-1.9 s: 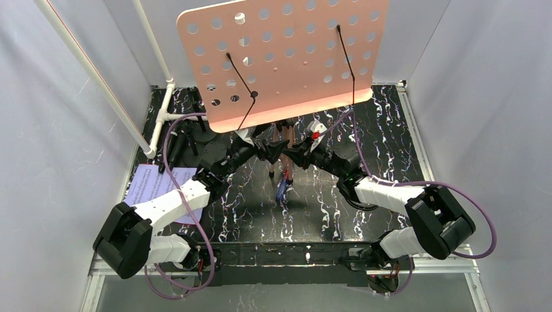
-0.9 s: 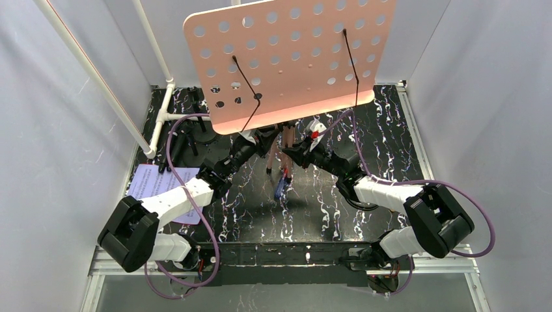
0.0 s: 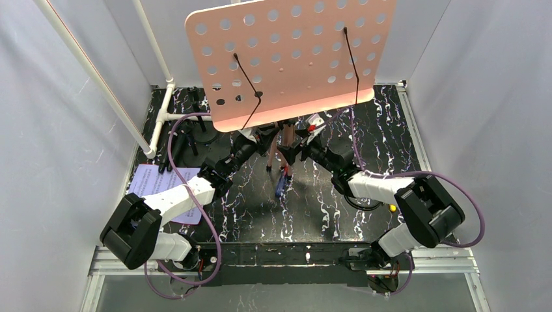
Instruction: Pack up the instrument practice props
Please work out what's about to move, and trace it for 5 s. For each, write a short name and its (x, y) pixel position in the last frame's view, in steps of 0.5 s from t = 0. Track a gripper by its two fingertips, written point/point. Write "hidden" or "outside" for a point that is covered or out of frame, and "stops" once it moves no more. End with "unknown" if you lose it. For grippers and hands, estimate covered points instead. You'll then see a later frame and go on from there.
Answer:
pink perforated music stand: (289, 71) (286, 69) (284, 68) (291, 65) (301, 62) (306, 61) (316, 64) (331, 63) (338, 59) (348, 63) (365, 70)
blue and red screwdriver: (281, 184) (282, 182) (286, 178) (290, 175) (293, 172) (294, 171) (292, 171) (290, 162) (290, 156) (293, 160) (295, 165)
robot's left gripper: (278, 127)/(279, 128) (278, 127)/(279, 128) (272, 128)/(280, 134) (270, 147)/(281, 155) (272, 165)/(286, 169) (277, 162)/(295, 164) (275, 165)/(295, 165) (267, 167)/(287, 165) (257, 168)/(278, 166) (251, 170)/(273, 170) (272, 161)/(292, 167)
robot's right gripper: (278, 145)/(295, 131) (270, 137)/(287, 121) (270, 131)/(280, 121) (274, 129)/(283, 119) (283, 122)/(293, 113) (283, 123)/(294, 114) (284, 122)/(295, 114) (297, 119)/(308, 112) (307, 118)/(317, 111) (315, 124)/(326, 118) (321, 133)/(332, 127)

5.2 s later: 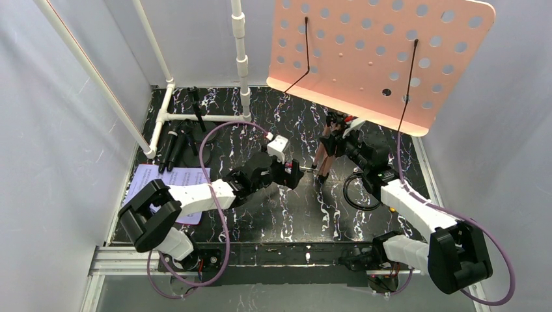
pink perforated music stand: (373, 73) (372, 75) (365, 78) (365, 76) (362, 76) (360, 82) (367, 103) (374, 120) (377, 132) (375, 143) (365, 150)
blue and red screwdriver: (296, 167) hidden hidden (284, 163) (283, 162) (282, 161) (282, 161) (282, 161) hidden hidden hidden
robot's left gripper: (285, 163)/(304, 173) (306, 159)/(322, 173) (314, 156)/(330, 170) (317, 165)/(325, 173) (310, 176)/(318, 183) (307, 188)/(315, 194) (304, 200)/(311, 206) (297, 196)/(304, 204) (293, 192)/(299, 200) (287, 193)/(293, 201) (275, 193)/(281, 200)
robot's right gripper: (320, 137)/(331, 131) (315, 144)/(326, 139) (310, 147)/(321, 141) (310, 149)/(320, 144) (306, 155)/(316, 153) (304, 163)/(314, 163) (306, 176)/(315, 178) (305, 175)/(315, 179) (305, 173)/(315, 179) (303, 174)/(311, 182) (293, 176)/(300, 186)

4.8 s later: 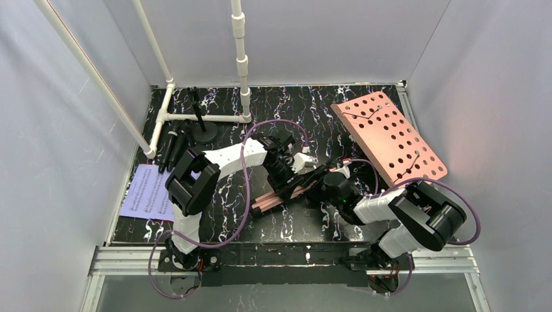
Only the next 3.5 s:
pink perforated music stand: (372, 149) (355, 153) (354, 155) stops
robot's left gripper: (281, 194)/(286, 202) (268, 193)/(273, 201) (262, 193)/(267, 202) (261, 192)/(265, 202) (259, 171)/(269, 187) (228, 147)/(251, 159) (170, 165)/(199, 165) (155, 179)/(184, 175)
robot's right gripper: (298, 177)/(306, 186) (286, 176)/(292, 186) (290, 178)/(301, 190) (308, 185)/(325, 194) (330, 168)/(351, 170) (372, 158)/(400, 161) (397, 163)/(428, 168) (397, 163)/(428, 168)

